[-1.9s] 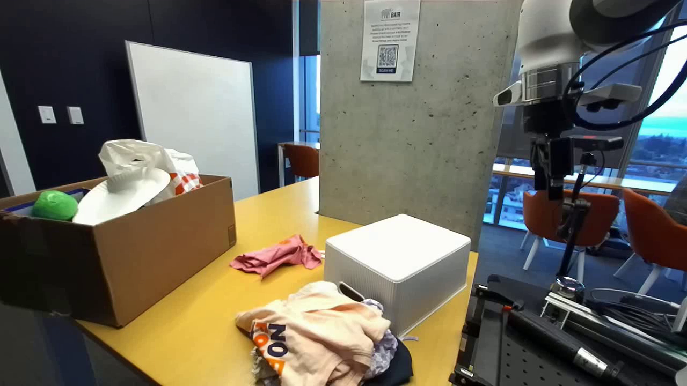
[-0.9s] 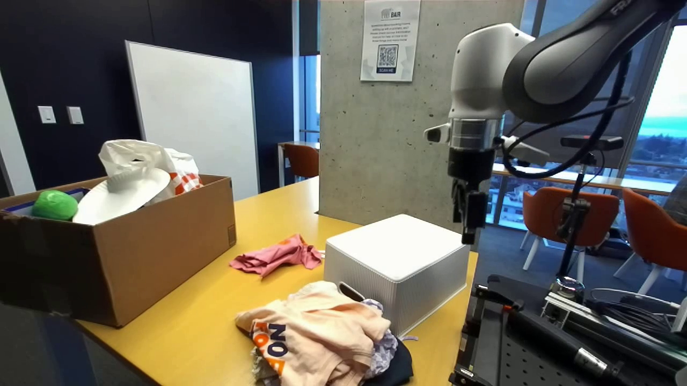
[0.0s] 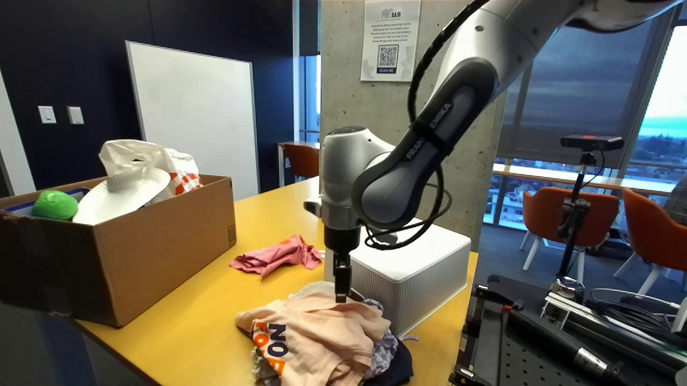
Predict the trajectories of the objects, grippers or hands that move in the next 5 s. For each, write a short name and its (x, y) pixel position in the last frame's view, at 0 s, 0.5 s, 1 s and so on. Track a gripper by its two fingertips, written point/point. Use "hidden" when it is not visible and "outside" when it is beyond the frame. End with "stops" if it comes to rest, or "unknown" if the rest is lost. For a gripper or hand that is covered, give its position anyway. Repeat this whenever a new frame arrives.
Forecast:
peach printed t-shirt: (315, 337) (313, 338) (320, 306) (327, 271) (335, 237) (382, 223) (424, 223) (419, 235) stops
gripper: (341, 272)/(342, 299) (314, 308)/(315, 331) (314, 305)/(314, 310) (314, 258)/(314, 261) (347, 174)/(346, 175) (403, 150)/(403, 151) (432, 176)/(431, 177) (433, 199)/(429, 206) (425, 193)/(414, 209) (397, 215)/(387, 235) (384, 241)/(376, 260)

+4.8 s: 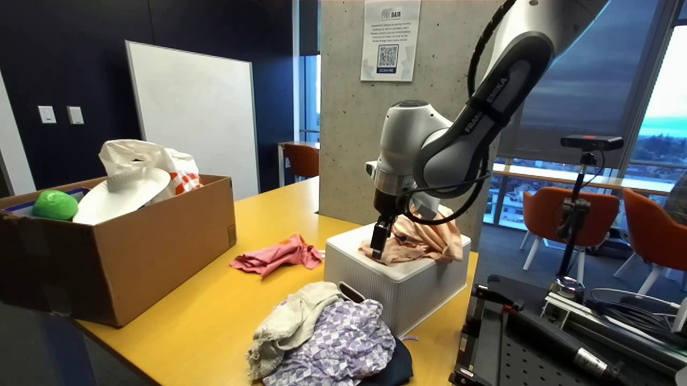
peach printed t-shirt: (419, 236) (419, 236) (419, 236) (414, 234) (404, 222) (427, 212) (445, 202) (444, 192) (436, 184) (429, 175) (447, 165)
gripper: (385, 236)/(376, 257) (382, 245)/(376, 257) (377, 254)/(377, 254) (375, 231)/(375, 231) (384, 176)/(383, 176) (434, 142)/(434, 142) (456, 129)/(456, 130) (471, 118)/(470, 119) (436, 122)/(435, 123) (422, 104)/(421, 104) (467, 74)/(466, 74)

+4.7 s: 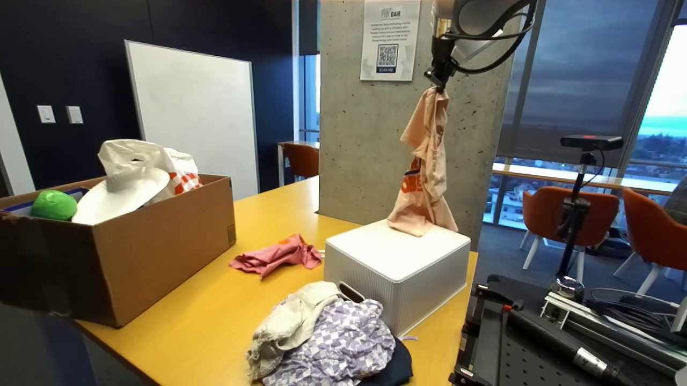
peach printed t-shirt: (425, 172) (465, 159) (446, 171) (410, 191) (365, 219) (364, 237) (366, 242) stops
gripper: (440, 90)/(440, 91) (485, 66)/(484, 66) (478, 79)/(478, 79) (410, 122)/(409, 122) (342, 140)/(341, 142) (352, 151)/(342, 165) (376, 184)/(374, 204) (383, 216)/(392, 234) (375, 236)/(385, 254) (368, 242)/(376, 255) (369, 249)/(371, 252)

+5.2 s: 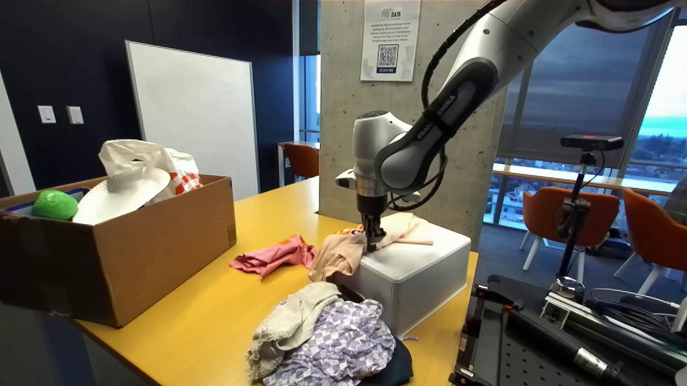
peach printed t-shirt: (366, 242) (369, 241) (372, 240) (379, 255) (383, 255) (384, 258) (386, 260) (388, 263) (386, 263) stops
gripper: (371, 249)/(371, 249) (378, 219)/(379, 220) (399, 198)/(399, 198) (423, 221)/(423, 221) (436, 216)/(437, 216) (422, 237)/(423, 236) (405, 212)/(407, 215) (431, 212)/(434, 229) (413, 227)/(410, 247) (396, 241)/(389, 261) (389, 231)/(380, 249)

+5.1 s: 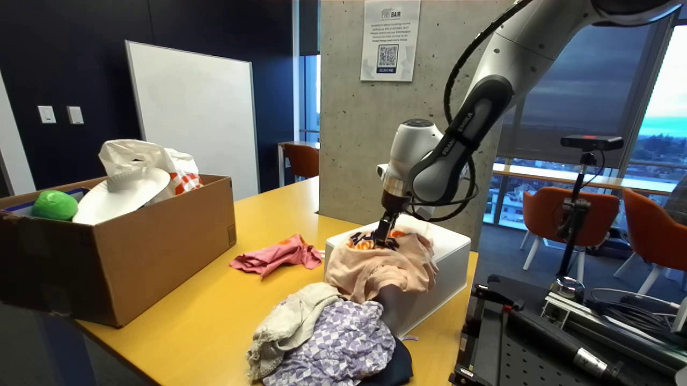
peach printed t-shirt: (381, 261) (379, 256) (376, 253) (373, 251) stops
gripper: (389, 228)/(380, 245) (388, 220)/(378, 236) (388, 215)/(377, 230) (385, 210)/(375, 226) (389, 214)/(380, 230) (395, 229)/(396, 247) (400, 220)/(398, 234) (402, 220)/(398, 233) (411, 221)/(406, 235) (408, 231)/(404, 241) (408, 236)/(408, 237)

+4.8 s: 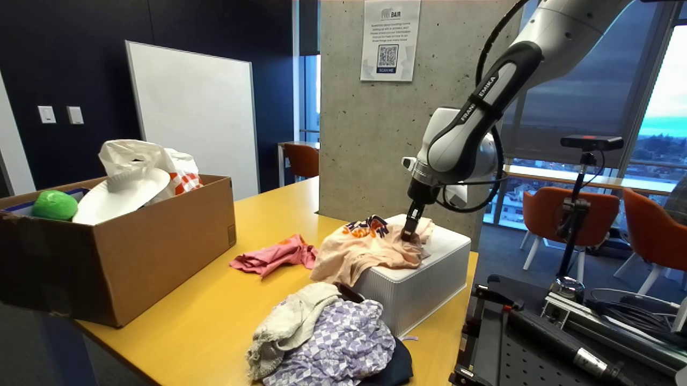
peach printed t-shirt: (369, 249) (372, 250) (377, 253) (380, 256) stops
gripper: (406, 235)/(405, 240) (415, 234)/(414, 235) (417, 233)/(417, 234) (414, 233)/(414, 234) (420, 224)/(417, 232) (458, 205)/(453, 215) (459, 202)/(456, 217) (440, 212)/(438, 229) (441, 209)/(440, 227) (439, 220)/(439, 241) (450, 220)/(449, 241)

